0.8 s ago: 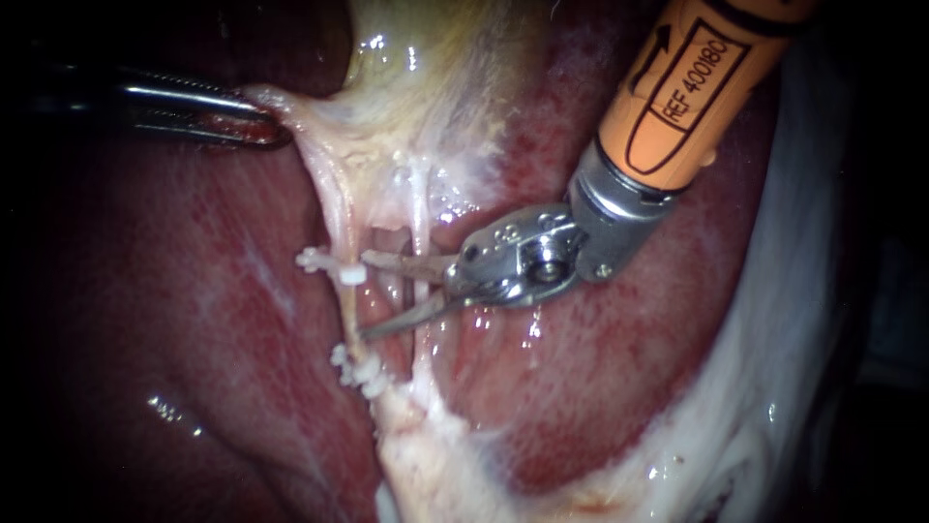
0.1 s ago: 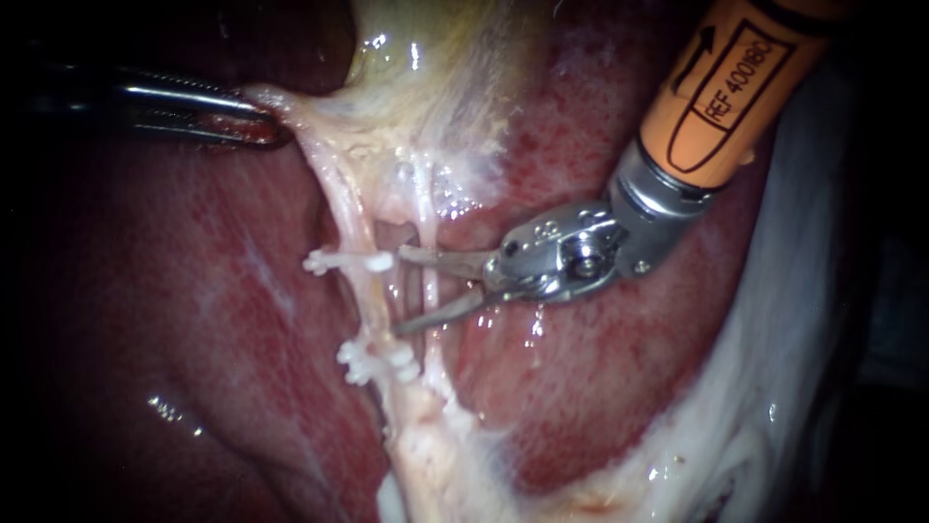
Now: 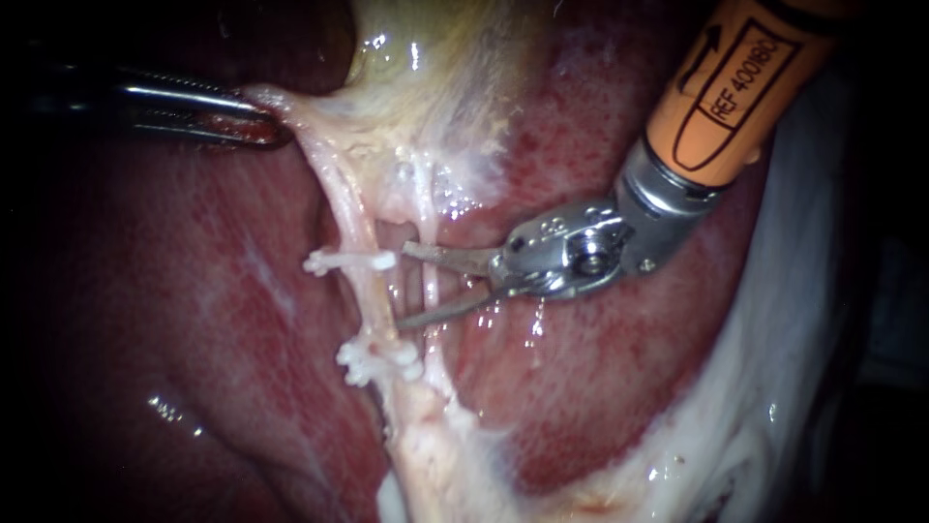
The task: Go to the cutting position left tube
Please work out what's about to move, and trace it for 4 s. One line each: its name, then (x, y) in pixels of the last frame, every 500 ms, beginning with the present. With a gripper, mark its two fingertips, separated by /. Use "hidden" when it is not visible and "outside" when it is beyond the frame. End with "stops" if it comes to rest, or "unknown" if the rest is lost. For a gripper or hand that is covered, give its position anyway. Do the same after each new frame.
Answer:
right gripper: (402, 247)/(396, 324) (402, 274)/(405, 345) (393, 301)/(391, 363) (375, 304)/(365, 363) (376, 293)/(366, 350) (377, 290)/(370, 345) (311, 298)/(325, 359) (282, 302)/(296, 365) (270, 308)/(282, 373)

